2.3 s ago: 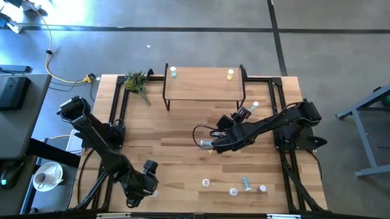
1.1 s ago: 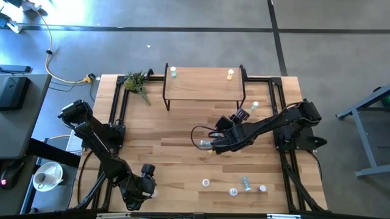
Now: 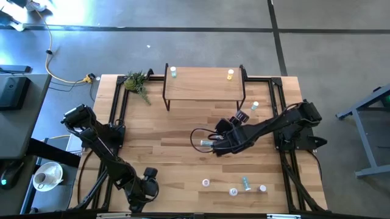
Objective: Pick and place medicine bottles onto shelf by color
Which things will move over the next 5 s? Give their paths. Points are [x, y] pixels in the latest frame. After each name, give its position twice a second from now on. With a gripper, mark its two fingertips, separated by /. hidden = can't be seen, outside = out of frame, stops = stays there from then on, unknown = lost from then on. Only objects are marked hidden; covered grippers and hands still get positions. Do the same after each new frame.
white medicine bottle: hidden hidden [166, 174] [179, 123] [182, 101] [185, 79] [186, 66] hidden [189, 71] stops
robot's left gripper: [157, 190]/[153, 200] [158, 191]/[156, 197] [170, 171]/[168, 177] [182, 119]/[182, 126] [179, 72]/[182, 79] [181, 56]/[185, 62] [190, 67]/[192, 73] [190, 73]/[191, 79] [192, 71]/[193, 75] stops
robot's right gripper: [224, 124]/[228, 119] [224, 126]/[228, 121] [224, 129]/[228, 124] [222, 131]/[226, 126] [219, 132]/[223, 127] stops

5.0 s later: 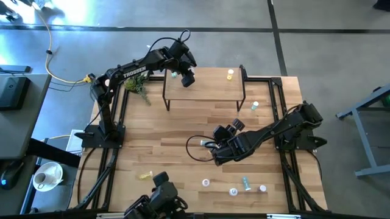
robot's left gripper: [191, 70]/[193, 74] [191, 68]/[194, 74] [191, 64]/[194, 70] [189, 61]/[193, 68] [190, 77]/[192, 83] [191, 84]/[192, 91] [194, 98]/[194, 105] [183, 109]/[182, 117] [175, 122]/[174, 129] [173, 129]/[172, 137] [173, 135]/[171, 143]
robot's right gripper: [217, 133]/[221, 129] [217, 133]/[221, 129] [217, 133]/[221, 129] [217, 135]/[221, 130] [218, 138]/[222, 133] [218, 141]/[222, 135] [219, 146]/[223, 141] [219, 146]/[223, 141] [219, 143]/[222, 138] [217, 135]/[219, 128] [204, 142]/[204, 134]

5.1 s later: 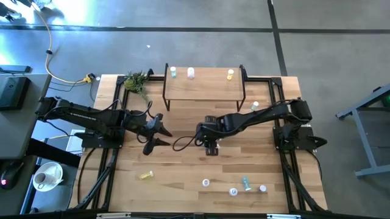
blue bottle with white cap: hidden hidden hidden hidden hidden hidden hidden [194, 123] [188, 127] [187, 132] [187, 132]
robot's left gripper: [172, 137]/[170, 144] [172, 140]/[169, 148] [172, 140]/[169, 148] [172, 140]/[169, 148] [172, 140]/[169, 148] [172, 140]/[169, 148] [172, 138]/[170, 146] [178, 131]/[176, 140] [189, 131]/[188, 140] stops
robot's right gripper: [204, 142]/[204, 135] [201, 145]/[201, 139] [202, 146]/[202, 140] [202, 146]/[203, 141] [203, 145]/[203, 142] [203, 142]/[203, 139] [201, 130]/[201, 127] [191, 123]/[192, 119] [184, 130]/[184, 126] [184, 135]/[184, 131] [183, 134]/[183, 130]

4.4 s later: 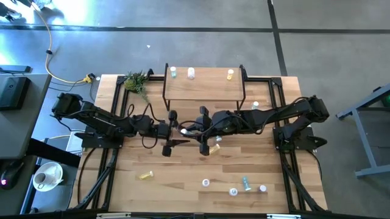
robot's right gripper: [184, 135]/[184, 131] [183, 134]/[183, 130] [183, 134]/[183, 130] [183, 135]/[184, 128] [187, 132]/[188, 122] [190, 125]/[191, 115] [186, 135]/[187, 126] [185, 139]/[186, 130] stops

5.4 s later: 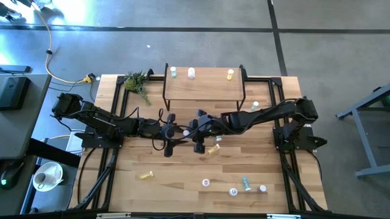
blue bottle with white cap: [187, 134] [191, 127] [204, 100] [212, 70] hidden hidden hidden [212, 76] stops
robot's right gripper: [185, 136]/[186, 131] [190, 128]/[190, 124] [199, 100]/[201, 95] [208, 69]/[212, 65] [209, 63]/[212, 60] [207, 68]/[211, 66] [209, 71]/[212, 68] [209, 78]/[212, 76] stops

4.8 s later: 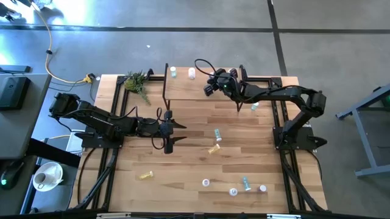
robot's left gripper: [187, 129]/[187, 137] [187, 129]/[187, 137] [187, 129]/[187, 137] [187, 129]/[187, 137] [185, 130]/[185, 138] [181, 132]/[181, 140] [170, 139]/[170, 146] [161, 150]/[161, 158] [151, 163]/[150, 171] [148, 170]/[146, 178] [151, 176]/[148, 184]
robot's right gripper: [209, 77]/[213, 74] [210, 76]/[213, 74] [208, 77]/[214, 74] [209, 75]/[215, 71] [212, 82]/[218, 77] [212, 111]/[217, 104] [209, 127]/[212, 119] stops

